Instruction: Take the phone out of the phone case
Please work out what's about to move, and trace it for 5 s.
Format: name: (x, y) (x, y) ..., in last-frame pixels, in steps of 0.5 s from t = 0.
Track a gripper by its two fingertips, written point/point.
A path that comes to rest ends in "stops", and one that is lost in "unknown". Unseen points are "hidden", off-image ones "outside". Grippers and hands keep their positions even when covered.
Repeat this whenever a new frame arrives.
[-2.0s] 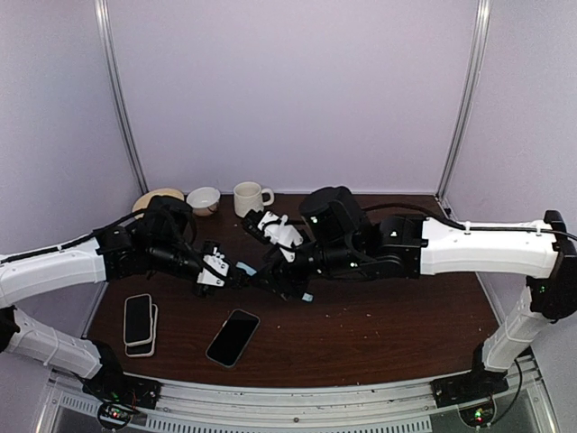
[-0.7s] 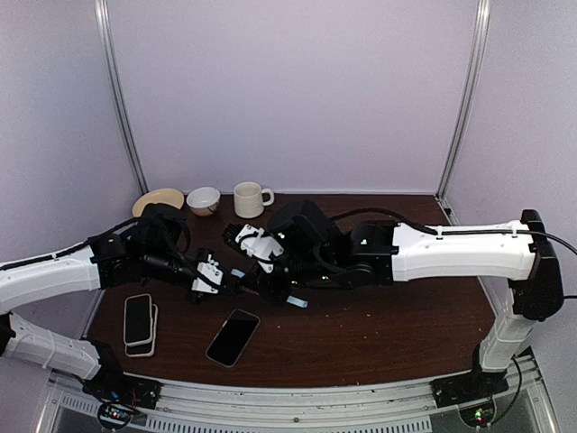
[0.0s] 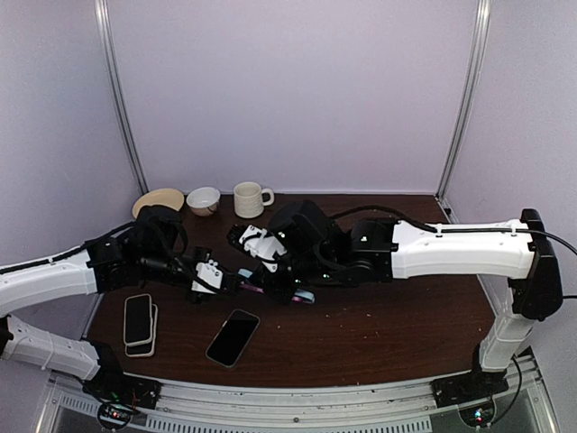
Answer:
pink phone: (273, 291) (273, 290) (267, 283) (260, 273) (261, 277) (262, 279) (262, 280) (262, 285) (265, 295) (267, 302) (267, 305)
light blue phone case: (276, 285) (284, 285) (312, 280) (355, 264) (356, 249) (356, 243) (361, 252) stops
robot's left gripper: (242, 280)/(241, 285) (240, 278)/(239, 282) (239, 274)/(238, 278) (234, 267)/(234, 271) (235, 270)/(234, 274) (236, 271)/(235, 276) (236, 272)/(235, 277) (236, 276)/(235, 281) (239, 286)/(238, 290) (242, 291)/(241, 296) (242, 294)/(241, 298)
robot's right gripper: (253, 280)/(254, 278) (258, 280)/(260, 278) (286, 277)/(288, 275) (340, 247)/(342, 245) (354, 228)/(356, 228) (354, 224)/(355, 225) (358, 232)/(367, 235) (352, 216)/(379, 218) (296, 251)/(317, 246) (267, 301)/(283, 287) (262, 313)/(276, 302)

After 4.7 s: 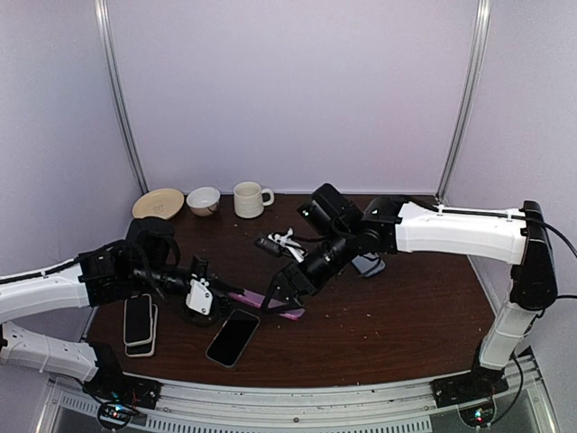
pink phone: (267, 304) (266, 307) (266, 308) (265, 308) (278, 303) (313, 284) (329, 274) (332, 264) (349, 258) (360, 260) (362, 261)
light blue phone case: (362, 255) (362, 255) (362, 255) (362, 255) (362, 255) (362, 255) (362, 255) (364, 256) (377, 256) (388, 257) (390, 257)
robot's left gripper: (242, 292)/(241, 297) (242, 295)/(240, 300) (242, 294)/(241, 299) (241, 295)/(240, 300) (246, 274)/(240, 304) (247, 269)/(240, 306) (246, 268)/(239, 305) (246, 268)/(239, 305) (247, 269)/(240, 305) (247, 254)/(246, 292) (221, 222)/(240, 260)
robot's right gripper: (263, 312)/(280, 299) (262, 312)/(274, 304) (257, 312)/(270, 304) (256, 312)/(268, 306) (268, 306)/(284, 298) (306, 283)/(327, 276) (317, 278)/(341, 272) (317, 264)/(341, 262) (338, 256)/(362, 255) (351, 259)/(382, 254) (357, 225)/(391, 225)

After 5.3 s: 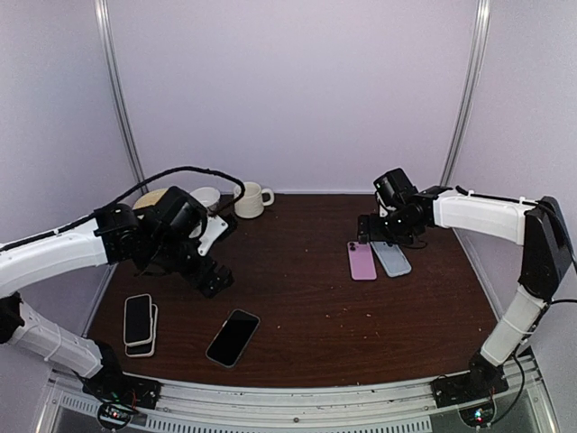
black phone: (233, 338) (233, 338) (233, 338) (233, 338) (239, 337) (261, 319) (286, 289) (293, 278) stops
clear phone case: (233, 338) (233, 338) (233, 338) (233, 338) (239, 337) (261, 319) (286, 289) (293, 278) stops
robot's left gripper: (204, 257)/(232, 282) (200, 317)/(234, 334) (207, 335)/(242, 351) (212, 340)/(247, 356) (217, 342)/(245, 355) (244, 316)/(264, 337) (268, 283)/(280, 312) (277, 269)/(287, 300) stops
robot's right gripper: (359, 236)/(391, 238) (363, 239)/(396, 241) (365, 245)/(398, 246) (366, 247)/(399, 248) (363, 248)/(395, 249) (353, 264)/(381, 264) (335, 282)/(355, 286) (315, 272)/(330, 281) (312, 265)/(321, 273) (310, 268)/(315, 273) (311, 274)/(311, 275)

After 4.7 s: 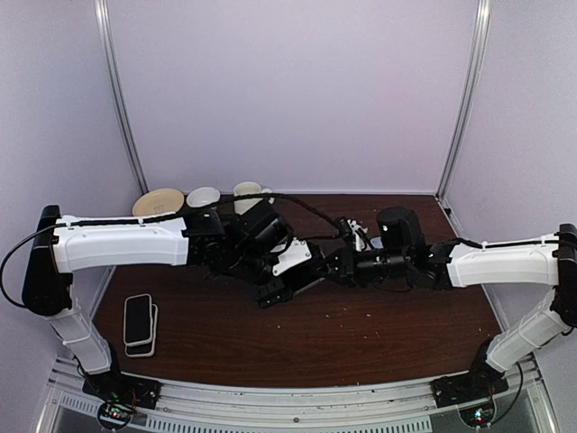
black phone: (294, 274) (294, 275) (292, 269) (297, 273) (297, 282) (291, 298) (288, 303) (286, 306) (284, 309) (284, 321) (281, 325)
clear phone case: (294, 274) (294, 275) (292, 269) (297, 273) (297, 281) (291, 298) (288, 302) (286, 305) (284, 308) (284, 320) (281, 324)
robot's left gripper: (277, 267)/(289, 297) (276, 260)/(291, 298) (259, 247)/(269, 289) (241, 256)/(246, 297) (244, 284)/(234, 324) (251, 298)/(241, 326) (253, 307)/(244, 329) (254, 315)/(247, 331) (253, 319)/(247, 331) (253, 333)/(246, 345) (254, 336)/(242, 354)
robot's right gripper: (311, 273)/(313, 274) (312, 278)/(313, 278) (310, 265)/(311, 265) (323, 265)/(323, 263) (323, 287)/(323, 284) (313, 297)/(312, 295) (311, 297)/(311, 294) (310, 300)/(309, 298) (309, 303)/(308, 301) (309, 313)/(308, 311) (305, 318)/(304, 315)

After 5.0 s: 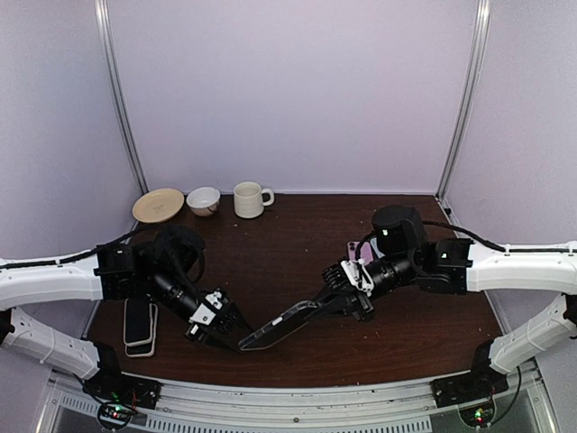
black phone: (280, 326) (280, 324) (279, 329) (278, 337) (277, 341) (277, 343) (283, 330) (287, 285) (288, 237) (279, 233) (273, 237)
clear phone case: (280, 325) (280, 323) (279, 328) (277, 336) (276, 340) (277, 342) (282, 329) (287, 284) (288, 236) (279, 232) (273, 236)
robot's left gripper: (254, 335)/(242, 354) (253, 333)/(246, 345) (254, 351)/(246, 361) (253, 355)/(245, 366) (252, 360)/(244, 370) (252, 360)/(245, 369) (258, 317)/(248, 338) (231, 242)/(233, 268) (226, 225)/(227, 250) (233, 237)/(227, 259) (233, 252)/(225, 273)
robot's right gripper: (304, 317)/(303, 314) (303, 313)/(302, 311) (304, 326)/(303, 324) (303, 328)/(301, 326) (300, 330)/(299, 328) (302, 332)/(300, 330) (308, 322)/(307, 320) (314, 280)/(313, 277) (318, 238)/(318, 235) (305, 239)/(305, 236) (301, 235)/(301, 232)

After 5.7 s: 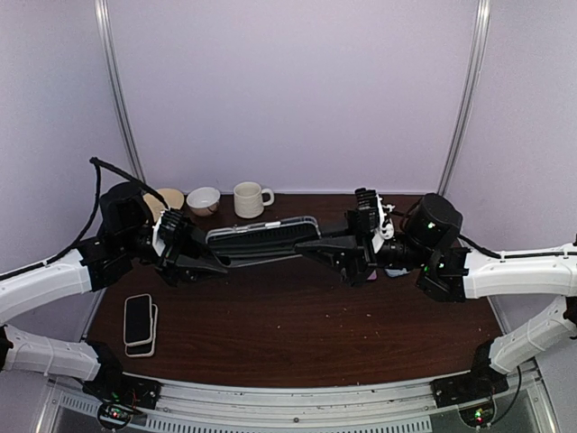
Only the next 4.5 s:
black phone: (264, 243) (263, 245) (262, 247) (259, 264) (257, 280) (257, 285) (282, 267) (295, 252) (285, 264) (280, 264)
clear phone case: (264, 242) (263, 244) (262, 246) (259, 263) (255, 276) (256, 281) (281, 265) (295, 250) (285, 262) (280, 262)
robot's left gripper: (234, 260)/(228, 274) (234, 261)/(228, 275) (233, 266)/(229, 275) (231, 289)/(227, 298) (229, 300)/(225, 308) (234, 292)/(224, 315) (235, 261)/(231, 289) (227, 264)/(225, 288) (227, 274)/(223, 298) (228, 275)/(223, 299)
robot's right gripper: (296, 242)/(296, 240) (295, 245)/(295, 242) (294, 249)/(294, 246) (291, 264)/(290, 262) (289, 279)/(288, 277) (288, 282)/(287, 280) (317, 260)/(317, 258) (326, 250)/(326, 247) (315, 263)/(315, 260) (308, 266)/(308, 264)

